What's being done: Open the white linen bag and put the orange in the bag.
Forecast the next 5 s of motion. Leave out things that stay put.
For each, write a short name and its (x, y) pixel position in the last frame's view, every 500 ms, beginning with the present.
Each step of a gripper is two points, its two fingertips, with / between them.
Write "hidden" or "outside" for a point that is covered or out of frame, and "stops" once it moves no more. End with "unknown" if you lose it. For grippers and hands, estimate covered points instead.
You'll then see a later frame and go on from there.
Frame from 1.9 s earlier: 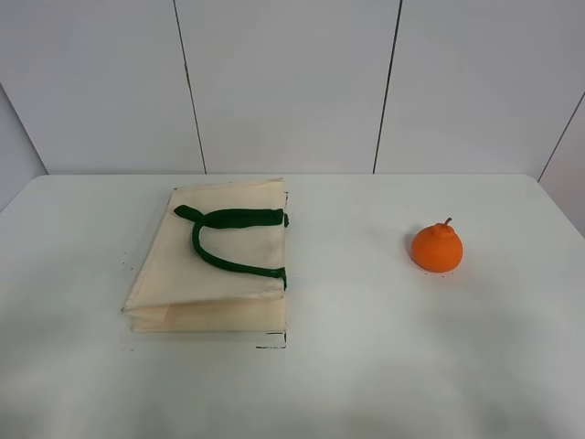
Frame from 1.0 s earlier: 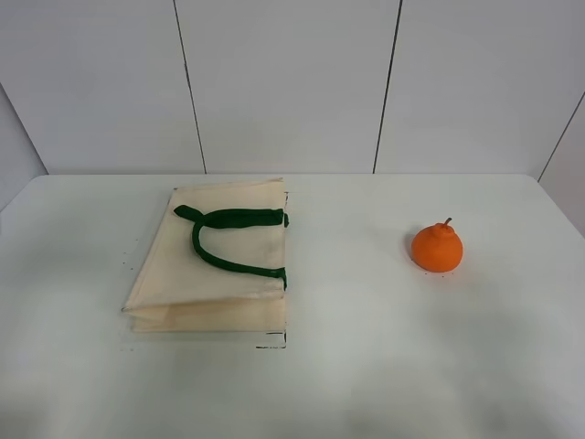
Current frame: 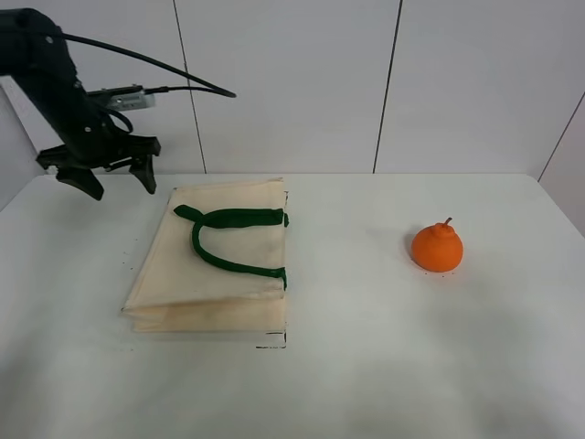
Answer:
white linen bag with green handles: (215, 259) (215, 259) (215, 259) (215, 259) (211, 257) (205, 236) (205, 232) stops
orange with stem: (437, 248) (437, 248) (437, 248) (437, 248) (437, 248) (437, 248) (437, 248) (435, 243) (431, 230) (427, 218) (361, 190)
left gripper: (100, 200)/(153, 194) (159, 229)/(209, 227) (183, 244)/(221, 242) (199, 255)/(220, 253) (194, 198)/(199, 196) (179, 80)/(187, 79) (170, 69)/(178, 68) (165, 62)/(173, 62) stops
right gripper: outside outside outside outside outside outside outside (456, 211)/(517, 206) (444, 212)/(486, 207) (432, 214)/(455, 207) (364, 190)/(381, 185)

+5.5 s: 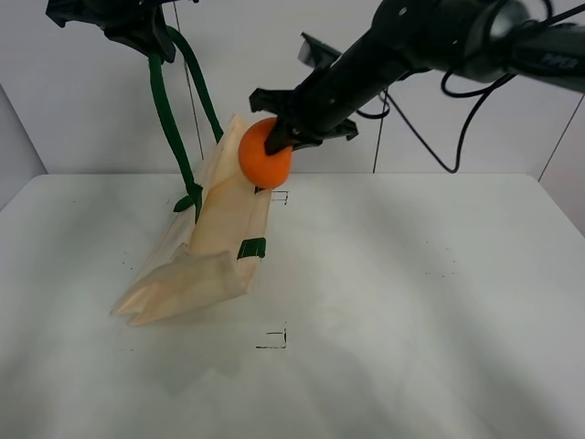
white linen bag with green handles: (206, 230) (205, 233) (204, 237) (204, 237) (204, 237) (204, 237) (204, 237) (204, 237) (204, 237) (204, 237) (205, 243)
orange with stem: (265, 155) (247, 193) (228, 231) (224, 239) (225, 239) (226, 239) (226, 239) (226, 239) (226, 239) (226, 239) (231, 240)
left gripper: (165, 62)/(173, 62) (165, 62)/(173, 62) (165, 62)/(173, 62) (165, 62)/(173, 62) (165, 62)/(173, 62) (165, 62)/(173, 62) (165, 62)/(173, 62) (165, 62)/(173, 62) (165, 62)/(173, 62) (165, 62)/(173, 62) (177, 95)/(185, 95)
right gripper: (268, 155)/(287, 150) (249, 173)/(284, 170) (230, 190)/(280, 191) (289, 187)/(343, 183) (373, 175)/(428, 171) (420, 168)/(477, 169) (449, 184)/(516, 184) (525, 295)/(572, 295) outside outside outside

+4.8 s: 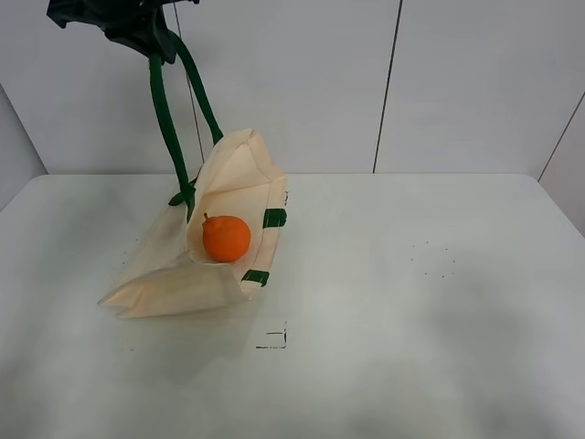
white linen bag with green handles: (204, 237) (207, 255) stops
orange with stem: (226, 239) (241, 241) hidden hidden (241, 241) stops
left gripper: (165, 62)/(173, 62) (202, 165)/(209, 164) (169, 182)/(189, 181) (123, 183)/(158, 182) (86, 190)/(133, 189) (73, 215)/(125, 212) (0, 309)/(53, 305) outside outside outside outside

